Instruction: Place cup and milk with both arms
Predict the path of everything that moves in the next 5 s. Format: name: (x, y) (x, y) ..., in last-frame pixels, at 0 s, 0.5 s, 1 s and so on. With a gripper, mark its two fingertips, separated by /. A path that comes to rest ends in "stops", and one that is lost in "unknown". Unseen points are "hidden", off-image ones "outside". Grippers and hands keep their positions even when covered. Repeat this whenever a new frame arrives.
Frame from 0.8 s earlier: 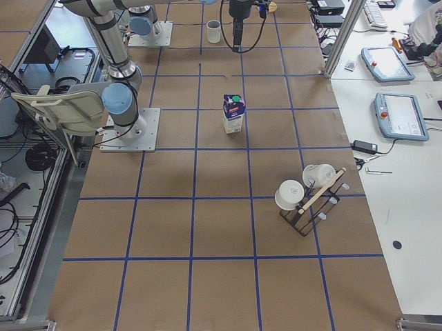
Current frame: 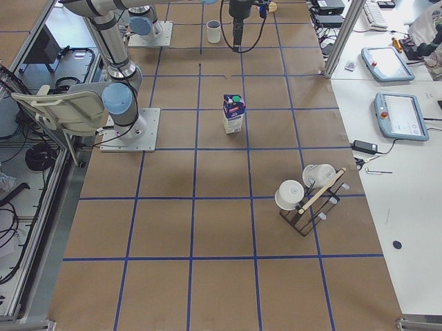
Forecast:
robot's left gripper: outside outside outside outside outside/(234, 8) (218, 19)/(218, 28) (215, 27)/(215, 34) (216, 31)/(216, 32) (222, 33)/(222, 33) (223, 53)/(223, 54) (219, 66)/(219, 66)
robot's right gripper: (236, 38)/(236, 52) (236, 38)/(236, 52) (236, 38)/(236, 52) (236, 38)/(236, 52) (236, 38)/(236, 52) (237, 38)/(236, 52) (237, 40)/(236, 53) (238, 46)/(237, 60) (240, 72)/(244, 87) (236, 87)/(242, 102) (229, 93)/(235, 108)

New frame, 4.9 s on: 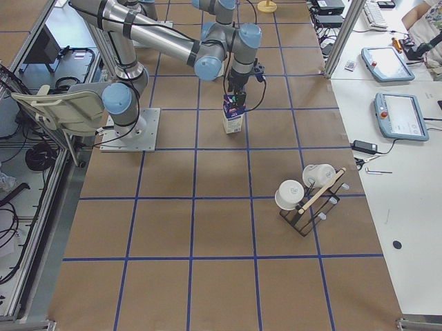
blue and white milk carton: (233, 114) (233, 114) (233, 114) (235, 109) (239, 98) (238, 88) (232, 78) (225, 74) stops
robot's left gripper: (219, 65)/(220, 66) (217, 66)/(220, 71) (232, 39)/(239, 48) outside/(252, 4) outside outside outside stops
robot's right gripper: (230, 93)/(236, 108) (230, 95)/(235, 109) (234, 99)/(238, 108) (237, 99)/(240, 105) (243, 86)/(243, 92) (241, 71)/(240, 77) (232, 63)/(232, 68) (225, 60)/(226, 66) (224, 59)/(225, 66) (232, 51)/(233, 63) (236, 45)/(236, 58)

